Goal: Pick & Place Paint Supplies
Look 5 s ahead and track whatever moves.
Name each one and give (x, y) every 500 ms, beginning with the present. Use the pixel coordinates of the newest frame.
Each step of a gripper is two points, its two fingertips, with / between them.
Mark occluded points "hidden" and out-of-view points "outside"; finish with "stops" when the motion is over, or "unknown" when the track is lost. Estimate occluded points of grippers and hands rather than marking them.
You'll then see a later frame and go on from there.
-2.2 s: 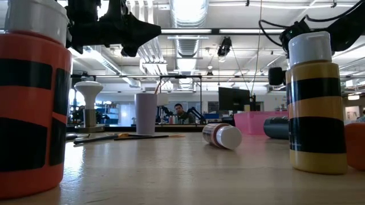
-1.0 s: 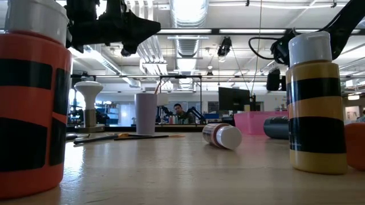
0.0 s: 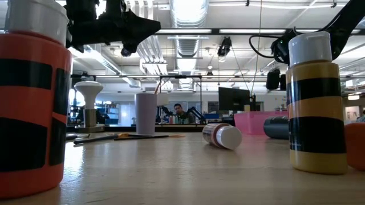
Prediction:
robot's left gripper: (161, 28)/(161, 25) (161, 28)/(161, 25) (161, 28)/(161, 25) (161, 28)/(161, 25) (161, 28)/(161, 25) (161, 29)/(161, 26) (162, 36)/(161, 33) (162, 35)/(161, 31) (162, 31)/(162, 28) stops
robot's right gripper: (291, 89)/(300, 89) (289, 88)/(300, 88) (290, 85)/(300, 86) (284, 52)/(291, 51) (248, 6)/(250, 6) (237, 7)/(237, 9) (251, 7)/(250, 11) (312, 4)/(312, 11) outside outside outside

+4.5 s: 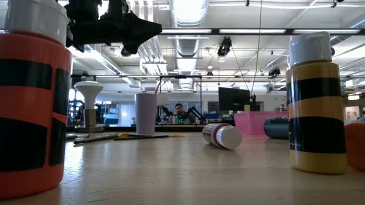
green paint bottle: hidden hidden hidden hidden hidden hidden hidden hidden (338, 81) (289, 61) hidden
robot's right gripper: outside outside outside outside outside outside outside outside (339, 59)/(339, 61) (293, 36)/(296, 37) (299, 49)/(304, 49)

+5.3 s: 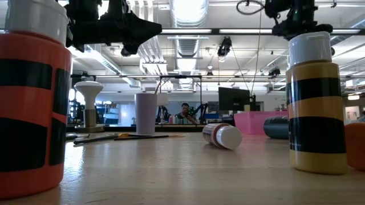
green paint bottle: hidden hidden hidden (283, 107) (276, 107) (277, 108) stops
robot's right gripper: (299, 60)/(304, 59) (295, 68)/(301, 68) (278, 85)/(285, 85) (279, 91)/(287, 91) (272, 91)/(279, 92) (272, 93)/(279, 93) (274, 93)/(281, 93) (274, 93)/(282, 93) (274, 94)/(282, 93) (272, 94)/(284, 94) (271, 90)/(285, 89)

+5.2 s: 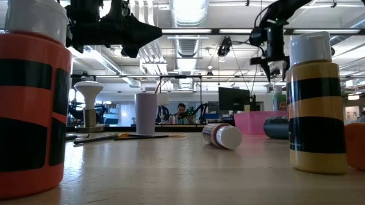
robot's left gripper: (162, 35)/(162, 31) (162, 34)/(162, 32) (162, 35)/(162, 32) (153, 55)/(155, 52) (135, 72)/(139, 70) (137, 90)/(141, 90) (135, 86)/(139, 87) (130, 96)/(134, 96) (129, 96)/(134, 97) (120, 111)/(125, 112) (124, 118)/(129, 119)
robot's right gripper: (269, 81)/(281, 80) (246, 57)/(252, 57) (228, 52)/(231, 52) (223, 50)/(224, 50) (230, 56)/(231, 57) (229, 53)/(231, 54) (230, 54)/(232, 55) (233, 59)/(236, 61) (237, 56)/(238, 58) stops

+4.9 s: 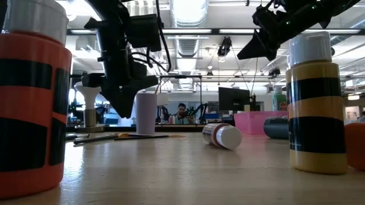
black paintbrush with wide orange bristles: (102, 138) (102, 138) (102, 138) (100, 137) (98, 136) (98, 131) (110, 112) (128, 92) (146, 72) (159, 57) (151, 65)
robot's left gripper: (123, 116)/(128, 117) (122, 121)/(127, 122) (121, 132)/(126, 134) (124, 134)/(128, 135) (124, 134)/(127, 135) (124, 134)/(125, 134) (143, 111)/(143, 111) (192, 60)/(192, 59) (180, 41)/(180, 41) (163, 33)/(163, 33) (154, 42)/(154, 42)

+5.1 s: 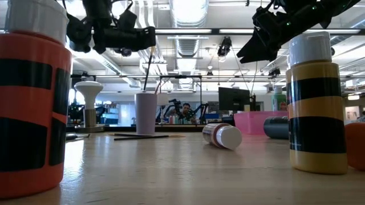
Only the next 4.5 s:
black paintbrush with wide orange bristles: (149, 66) (152, 81) (150, 95) (148, 103) (146, 108) stops
robot's left gripper: (154, 43)/(154, 43) (159, 60)/(159, 60) (158, 74)/(158, 74) (156, 82)/(156, 82) (155, 86)/(157, 86) (152, 56)/(156, 55) (146, 39)/(149, 37) (122, 50)/(126, 47) (101, 67)/(106, 65) (93, 63)/(97, 60)

